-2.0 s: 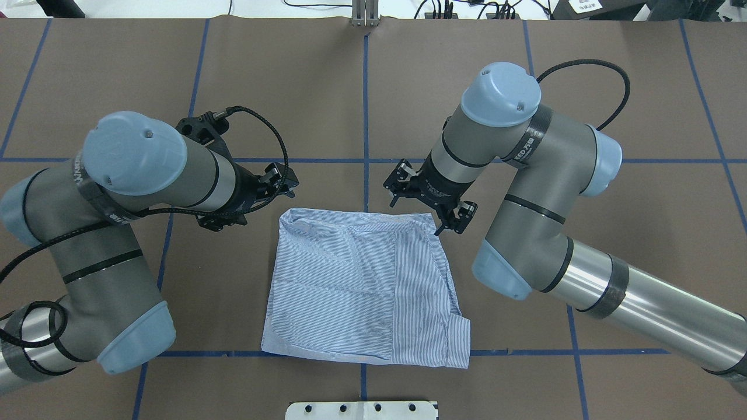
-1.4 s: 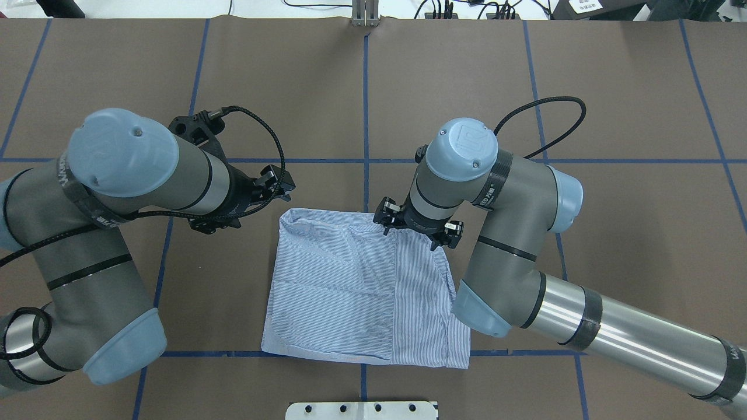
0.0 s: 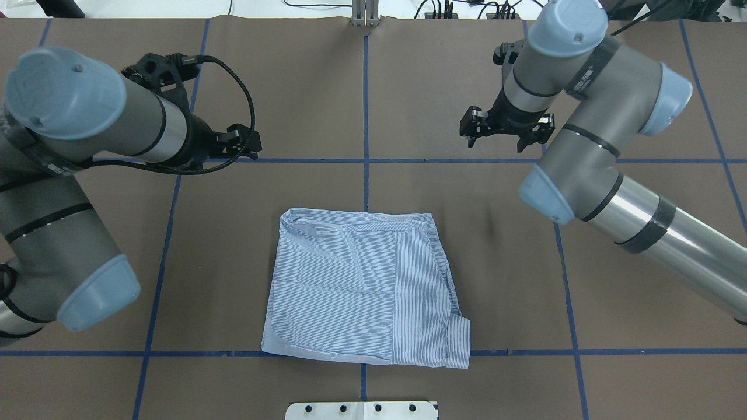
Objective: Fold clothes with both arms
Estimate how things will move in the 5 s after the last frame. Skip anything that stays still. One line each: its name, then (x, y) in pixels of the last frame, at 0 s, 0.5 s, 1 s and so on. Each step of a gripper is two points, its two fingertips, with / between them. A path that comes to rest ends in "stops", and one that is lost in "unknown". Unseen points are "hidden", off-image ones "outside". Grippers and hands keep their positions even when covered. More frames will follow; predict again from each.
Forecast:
robot's left gripper: (200, 163)/(250, 152) (92, 97)/(146, 100) outside/(34, 57) outside outside outside outside outside outside stops
robot's right gripper: (473, 144)/(518, 148) (561, 104)/(607, 104) (663, 95)/(707, 89) (746, 116)/outside outside outside outside outside outside outside outside

